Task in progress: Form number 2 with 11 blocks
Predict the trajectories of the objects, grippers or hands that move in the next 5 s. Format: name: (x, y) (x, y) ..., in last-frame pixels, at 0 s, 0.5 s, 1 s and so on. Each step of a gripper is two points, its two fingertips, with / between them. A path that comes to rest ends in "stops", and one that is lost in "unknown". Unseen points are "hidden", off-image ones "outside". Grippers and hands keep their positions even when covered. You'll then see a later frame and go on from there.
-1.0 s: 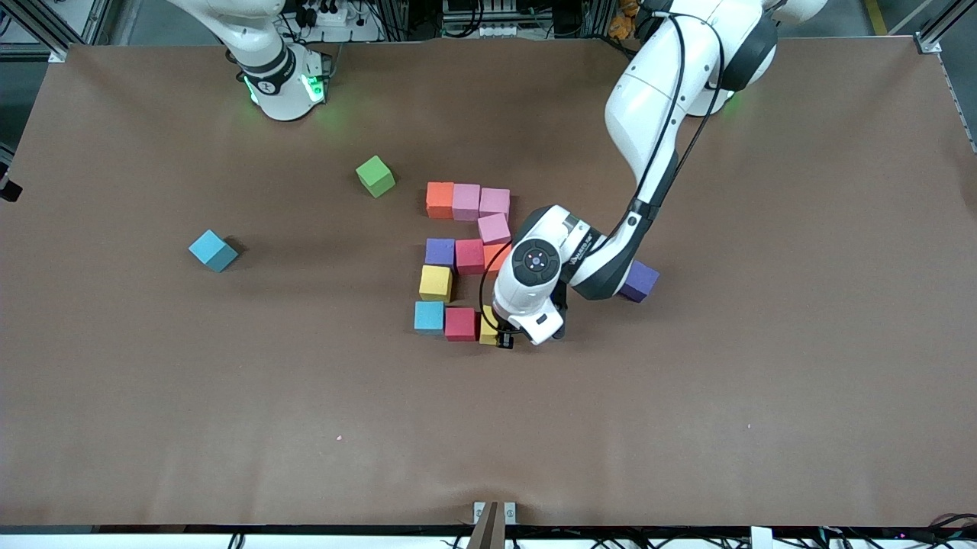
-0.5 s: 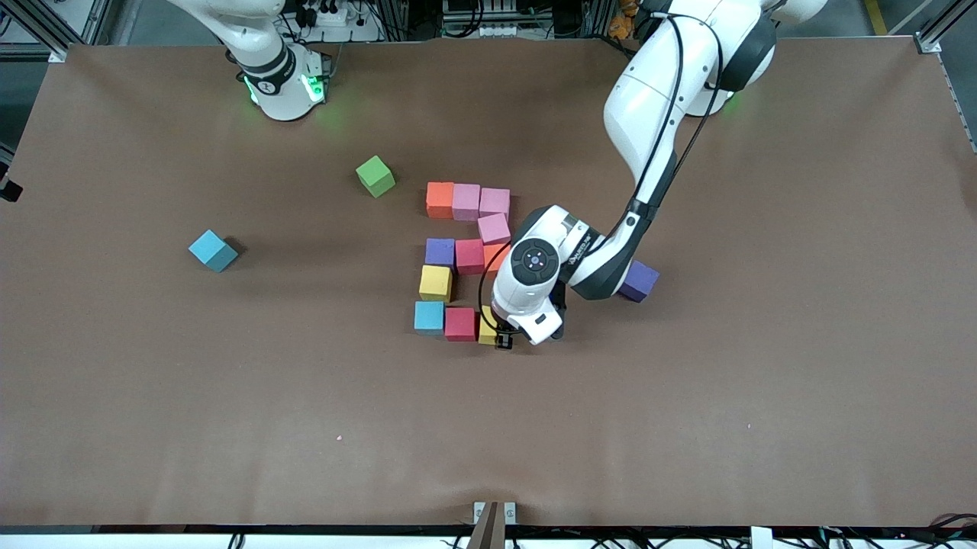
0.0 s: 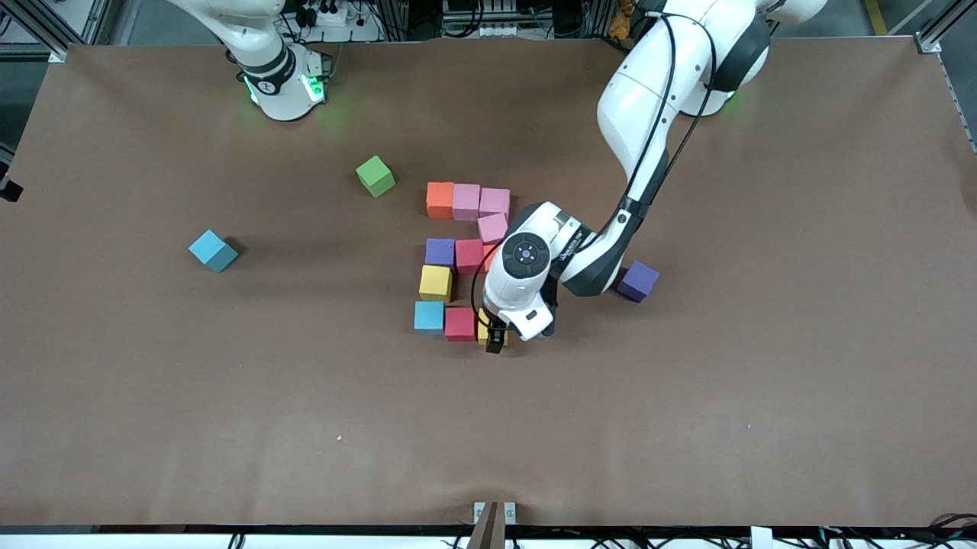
robot's left gripper: (491, 344)/(495, 305) (500, 348)/(502, 307) (579, 380)/(576, 333) (708, 394)/(705, 340) (768, 348)/(766, 294) (758, 245)/(773, 199) (774, 220)/(804, 182) (790, 207)/(840, 186) (812, 184)/(878, 178) (817, 190)/(883, 189) (813, 198)/(877, 196)
robot's right gripper: outside/(16, 196) outside/(17, 196) outside/(17, 195) outside/(11, 195) outside outside/(1, 193) outside/(13, 185) (5, 179)/(71, 182) (62, 200)/(124, 198) (61, 217)/(125, 215) (59, 230)/(123, 228)

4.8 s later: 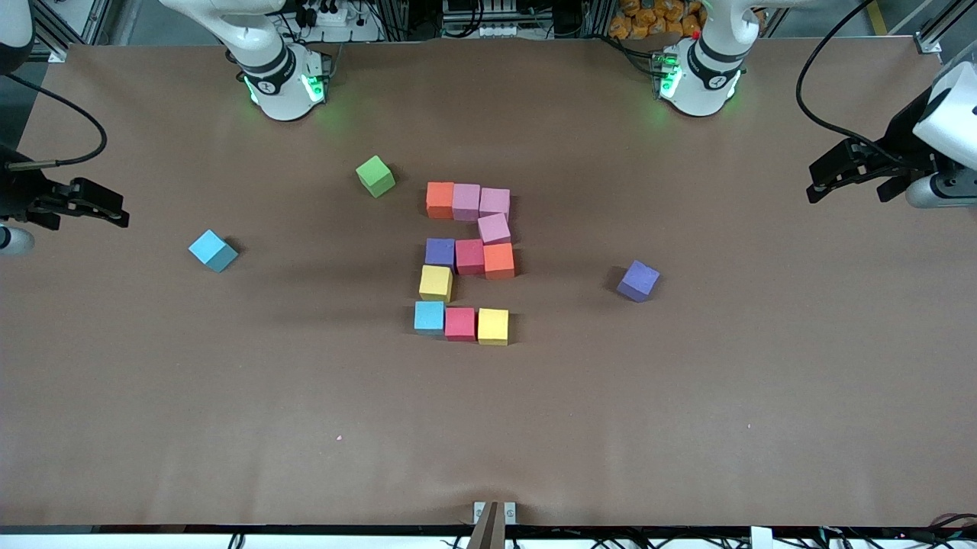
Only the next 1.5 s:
robot's left gripper: (811, 199)/(876, 196) (812, 194)/(877, 192) (818, 184)/(885, 183) (822, 181)/(890, 180)

